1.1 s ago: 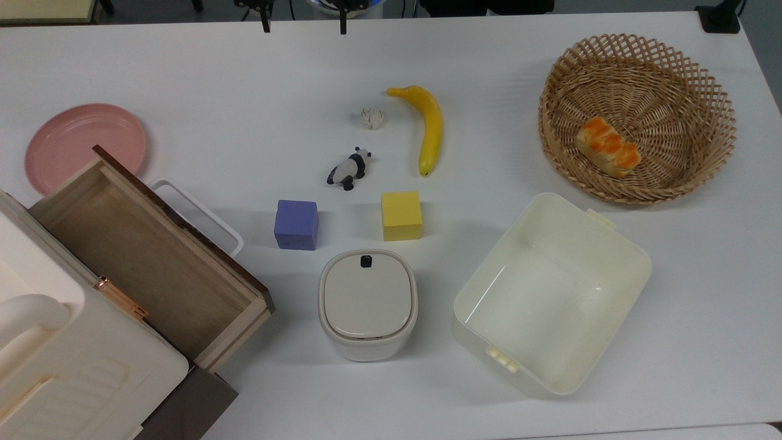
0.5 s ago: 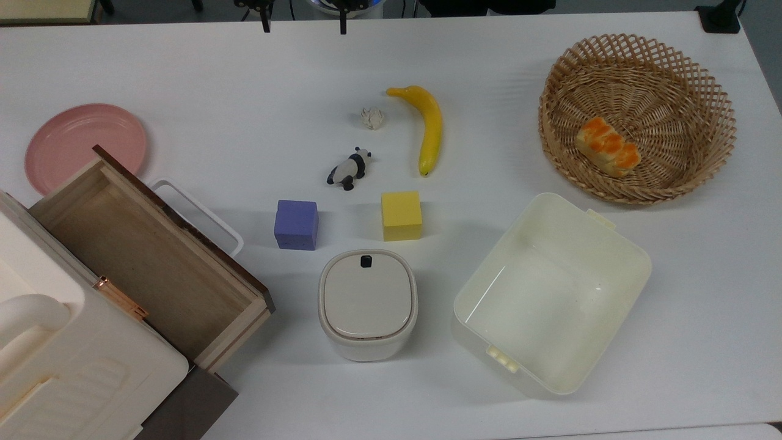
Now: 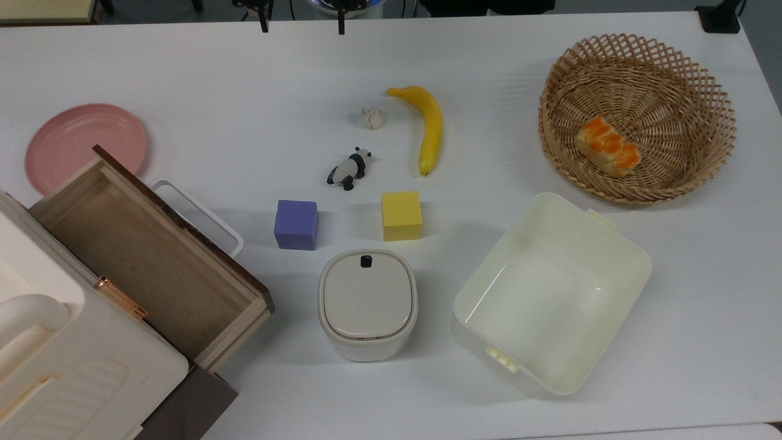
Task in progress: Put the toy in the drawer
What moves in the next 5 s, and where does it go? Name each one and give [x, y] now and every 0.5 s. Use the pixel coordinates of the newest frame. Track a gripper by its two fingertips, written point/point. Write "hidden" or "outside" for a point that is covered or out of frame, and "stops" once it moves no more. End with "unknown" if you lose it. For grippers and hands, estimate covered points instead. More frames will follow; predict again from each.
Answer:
toy panda: [349, 169] [349, 169] [349, 169] [349, 169] [349, 169] [349, 169] [349, 169] [349, 169] [346, 165] [322, 149] [268, 161]
gripper: [269, 30]/[337, 31] [267, 30]/[335, 31] [247, 29]/[315, 31] [239, 34]/[305, 39] [263, 73]/[323, 75] [303, 116]/[356, 122] [325, 149]/[375, 158] [336, 163]/[375, 171] [344, 167]/[366, 171] [324, 143]/[349, 147] [255, 139]/[285, 141]

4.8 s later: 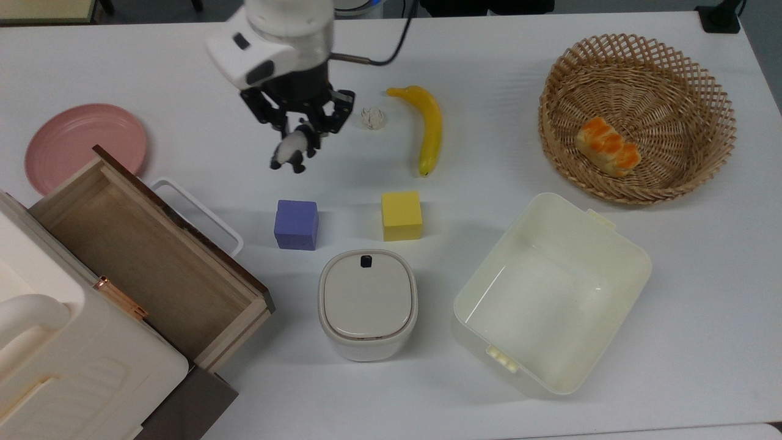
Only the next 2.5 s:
toy panda: [295, 145] [230, 184] [175, 224] [139, 271] [138, 268] [141, 263]
gripper: [288, 141]/[316, 144] [213, 162]/[245, 161] [163, 221]/[197, 218] [142, 231]/[198, 225] [177, 225]/[237, 223] [251, 148]/[314, 146]

